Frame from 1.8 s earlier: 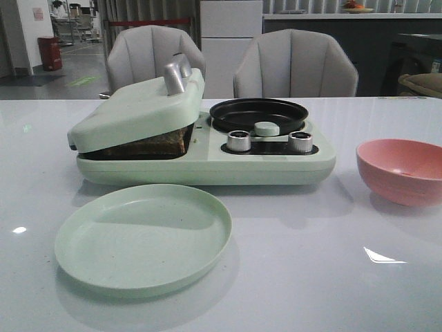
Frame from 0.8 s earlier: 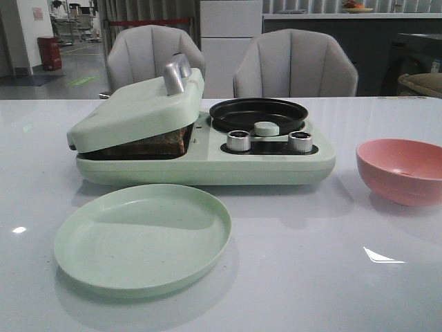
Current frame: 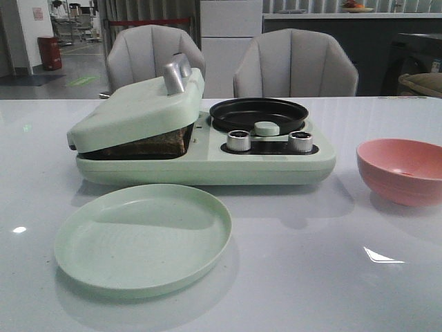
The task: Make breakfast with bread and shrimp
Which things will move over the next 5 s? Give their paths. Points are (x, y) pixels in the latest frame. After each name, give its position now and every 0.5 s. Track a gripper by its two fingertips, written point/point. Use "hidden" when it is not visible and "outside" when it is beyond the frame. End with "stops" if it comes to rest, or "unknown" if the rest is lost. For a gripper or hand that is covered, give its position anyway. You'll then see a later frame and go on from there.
pink bowl: (408, 172) (408, 172) (408, 172) (408, 172) (405, 165) (383, 111) (347, 56) (281, 16) (270, 34) (259, 52) (265, 51)
shrimp: hidden hidden hidden hidden hidden hidden hidden (277, 31) (272, 63) (268, 95) (263, 116)
robot's right gripper: outside outside outside outside outside outside (368, 56)/(381, 59) (306, 15)/(318, 18) (305, 36)/(316, 36) (273, 13)/(284, 5) (278, 31)/(288, 23)

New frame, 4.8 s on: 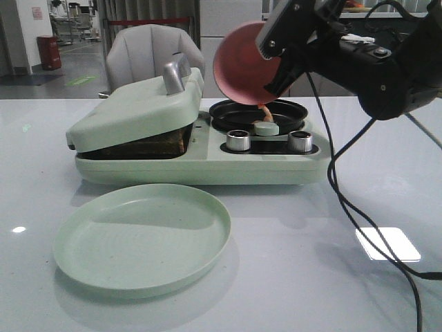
pink bowl: (253, 63) (281, 35) (318, 23) (389, 68) (386, 120) (389, 153) (393, 166) stops
shrimp: (265, 114) (260, 119) (256, 122) stops
robot's right gripper: (270, 34)/(278, 22) (307, 27)/(318, 29) (349, 14)/(361, 19) (423, 73)/(438, 77) (426, 124)/(441, 127) (423, 172)/(438, 175) (426, 164)/outside (421, 14)/outside (413, 3)/outside outside outside

